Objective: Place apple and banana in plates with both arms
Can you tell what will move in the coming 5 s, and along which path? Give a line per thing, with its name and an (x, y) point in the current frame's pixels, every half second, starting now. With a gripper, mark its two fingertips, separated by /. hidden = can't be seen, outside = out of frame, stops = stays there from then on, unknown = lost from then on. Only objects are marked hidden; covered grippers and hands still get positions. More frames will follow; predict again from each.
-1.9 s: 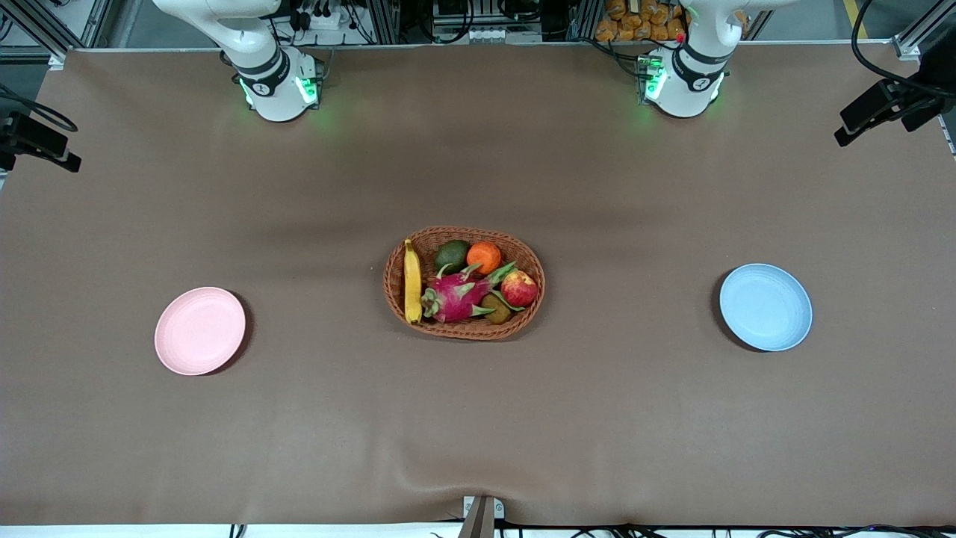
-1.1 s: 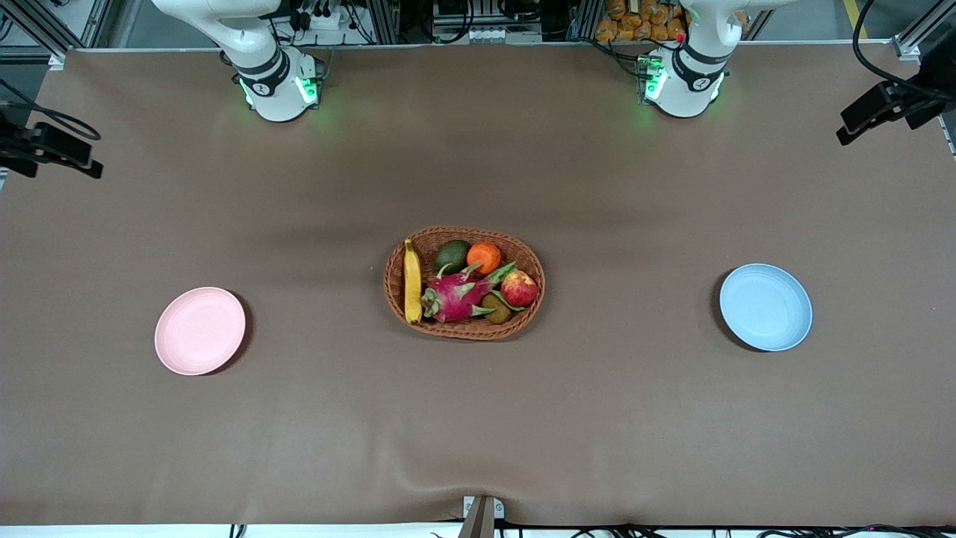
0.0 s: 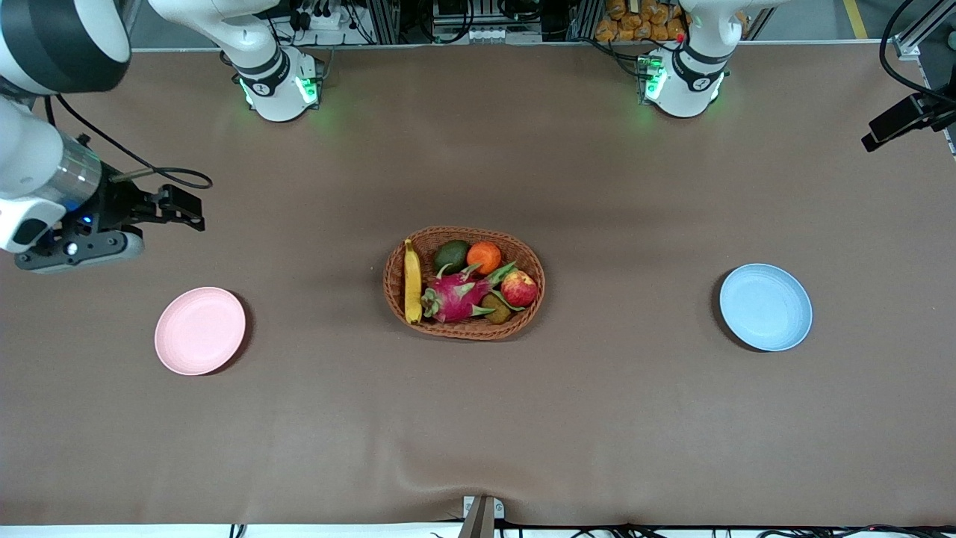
robot's left gripper: (868, 146)/(928, 127) (860, 150)/(920, 131) (857, 150)/(917, 132) (848, 155)/(908, 137) (791, 170)/(849, 152) (707, 183)/(765, 172) (608, 226)/(659, 216) (544, 271)/(586, 254) (512, 294)/(550, 275) (498, 292)/(534, 271) (501, 294)/(534, 273)
robot's right gripper: (143, 237)/(200, 225) (132, 254)/(185, 241) (128, 254)/(181, 241) (132, 254)/(185, 241) (135, 256)/(188, 243) (136, 260)/(189, 246) (143, 264)/(195, 250) (140, 264)/(192, 251) (135, 269)/(188, 256) (120, 273)/(172, 257) (120, 274)/(171, 258)

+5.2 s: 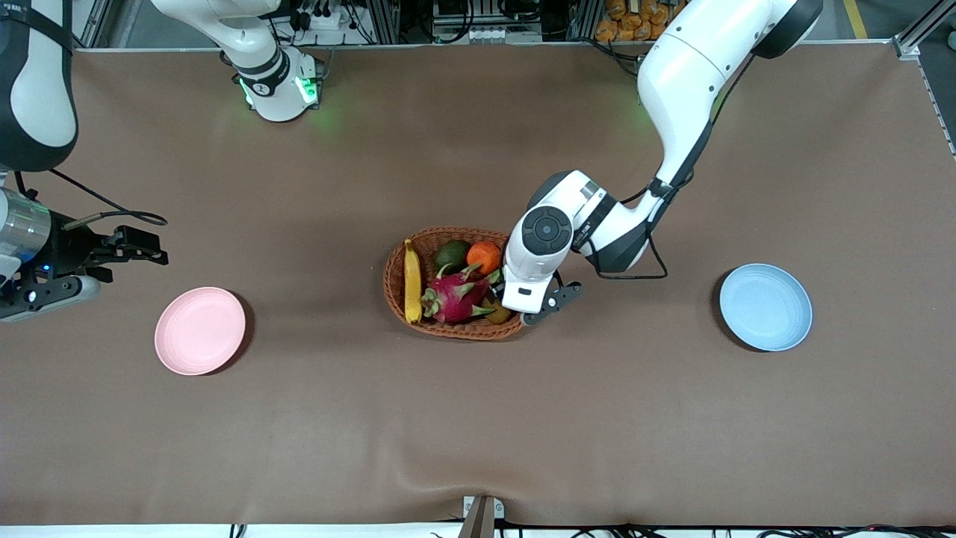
red apple: hidden hidden hidden (583, 302) (680, 307) (766, 307) (792, 305) (786, 304) (773, 308) stops
robot's left gripper: (499, 295)/(532, 274) (503, 294)/(527, 278) (504, 297)/(525, 283) (561, 301)/(584, 284) (664, 307)/(691, 293) (767, 313)/(793, 300) (795, 303)/(819, 289) (784, 303)/(806, 290) (759, 317)/(780, 303) (791, 321)/(825, 297) (900, 286)/(944, 256)
robot's right gripper: (113, 276)/(164, 259) (110, 276)/(161, 260) (111, 276)/(162, 260) (113, 276)/(164, 260) (127, 275)/(178, 257) (183, 271)/(230, 247) (204, 263)/(251, 247) (221, 270)/(268, 254) (248, 273)/(293, 257) (298, 273)/(343, 253) (359, 276)/(400, 256)

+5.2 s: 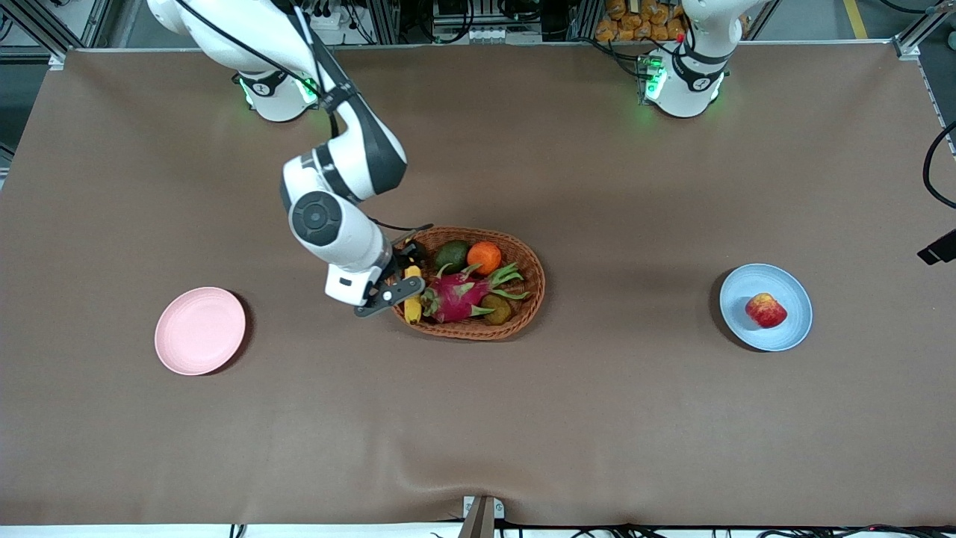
yellow banana: (412, 282) (412, 282) (412, 282) (412, 282) (412, 282) (412, 282) (355, 304) (259, 340) (213, 351) (193, 348) (186, 346)
robot's left gripper: (927, 259)/outside (901, 249)/(955, 221) (873, 233)/(933, 209) (864, 228)/(926, 210) (854, 214)/(913, 197) (848, 196)/(908, 181) (844, 197)/(904, 181) (848, 197)/(908, 182) (846, 195)/(906, 180) (845, 195)/(906, 180) (833, 194)/(894, 180)
robot's right gripper: (379, 284)/(417, 265) (388, 277)/(424, 258) (388, 260)/(425, 245) (397, 251)/(423, 241) (398, 248)/(417, 242) (403, 246)/(410, 244) (378, 241)/(385, 239) (275, 284)/(283, 283) (171, 321)/(178, 321) (167, 321)/(190, 319) (147, 344)/(194, 336)

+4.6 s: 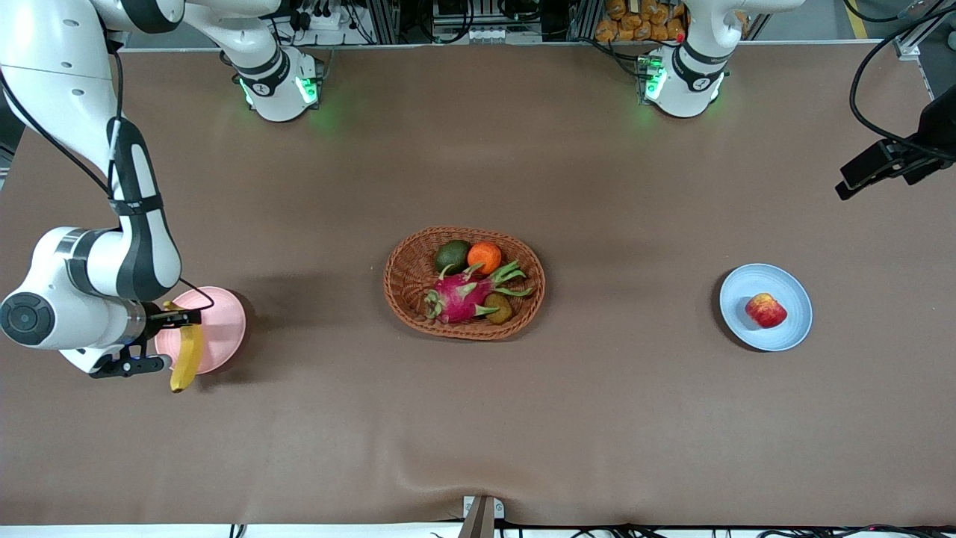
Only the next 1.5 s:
robot's left gripper: (842, 194)/(903, 180) (831, 193)/(892, 180) (828, 187)/(889, 173) (827, 169)/(889, 156)
robot's right gripper: (161, 323)/(195, 319) (149, 355)/(199, 345) (130, 341)/(184, 330) (48, 264)/(109, 257)

